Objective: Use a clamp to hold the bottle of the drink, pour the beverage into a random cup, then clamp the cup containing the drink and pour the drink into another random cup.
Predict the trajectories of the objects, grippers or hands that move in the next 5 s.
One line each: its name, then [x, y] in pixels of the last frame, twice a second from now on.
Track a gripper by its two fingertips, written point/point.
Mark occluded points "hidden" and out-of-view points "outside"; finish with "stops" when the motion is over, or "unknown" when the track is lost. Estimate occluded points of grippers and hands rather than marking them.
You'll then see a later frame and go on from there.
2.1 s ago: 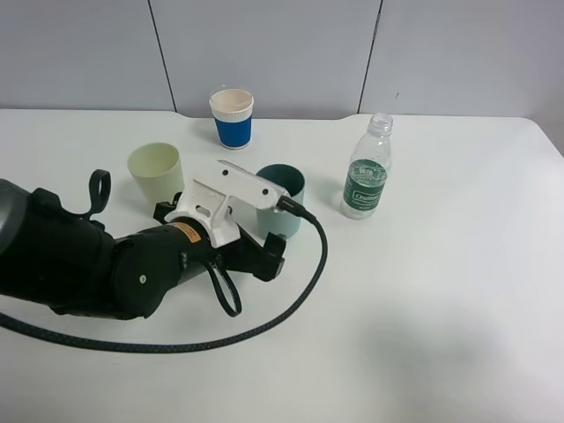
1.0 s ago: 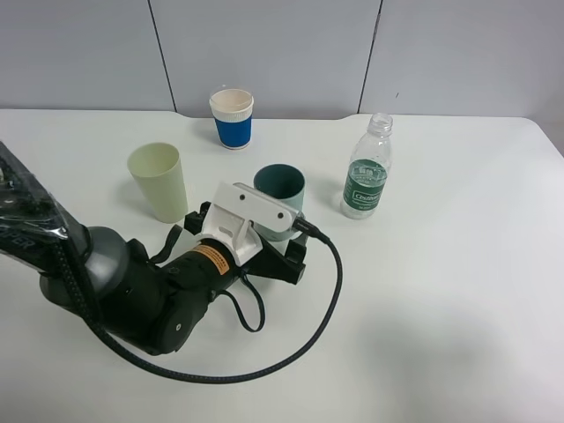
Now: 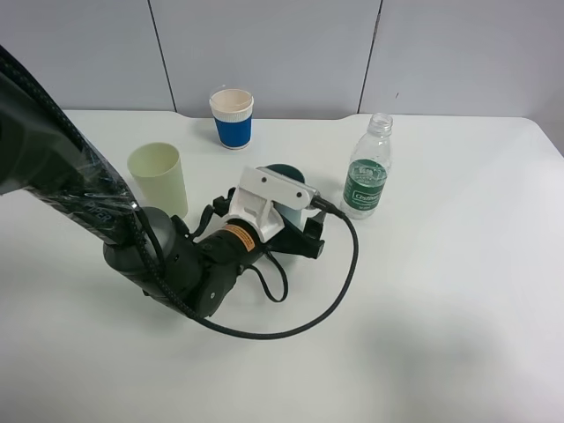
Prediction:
teal cup: [279, 201] [282, 203] [231, 214] [151, 212] [105, 201] [97, 182] [87, 150] [78, 118] [92, 114] [94, 110] [99, 118]
black robot gripper: [258, 187]/[324, 212] [264, 193]/[315, 211] [213, 207]/[264, 221] [132, 210]/[187, 220] [83, 201]/[142, 210] [77, 179]/[135, 194] [73, 138]/[124, 168] [69, 97]/[113, 141] [81, 91]/[119, 140] [82, 86]/[116, 138] [89, 93]/[116, 146]

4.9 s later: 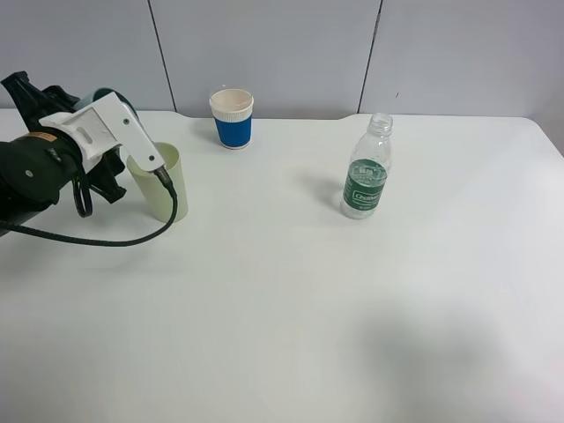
teal cup: [100, 120] [95, 112] [94, 111] [94, 108] [95, 106] [99, 95] [107, 83] [109, 75] [97, 56] [130, 44] [202, 89]
black robot gripper: [90, 95]/[118, 147] [87, 87]/[110, 141] [87, 85]/[106, 141] [87, 81]/[102, 138] [88, 77]/[98, 135] [89, 63]/[94, 124] [96, 44]/[93, 109] [95, 37]/[101, 104] [76, 26]/[110, 89] [98, 36]/[172, 76] [172, 91]/[246, 117]

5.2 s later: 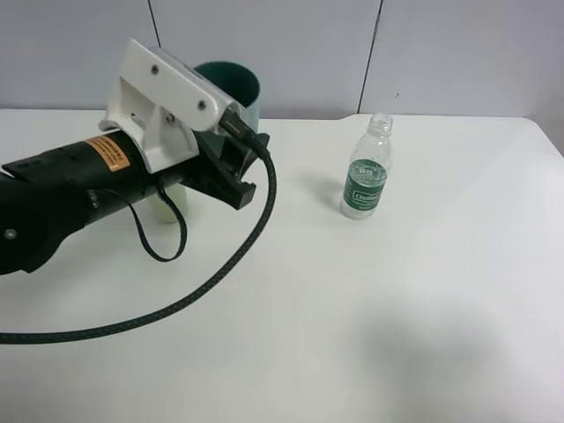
teal cup: [227, 110] [228, 146] [234, 181] [253, 208] [255, 224] stops
black robot gripper: [199, 113]/[268, 137] [203, 145]/[267, 162] [210, 177]/[269, 189] [231, 202]/[282, 224] [230, 216]/[282, 237] [202, 206]/[258, 234] [175, 195]/[235, 231] [127, 171]/[194, 208] [97, 119]/[171, 159] [68, 66]/[149, 111] [4, 37]/[100, 80]

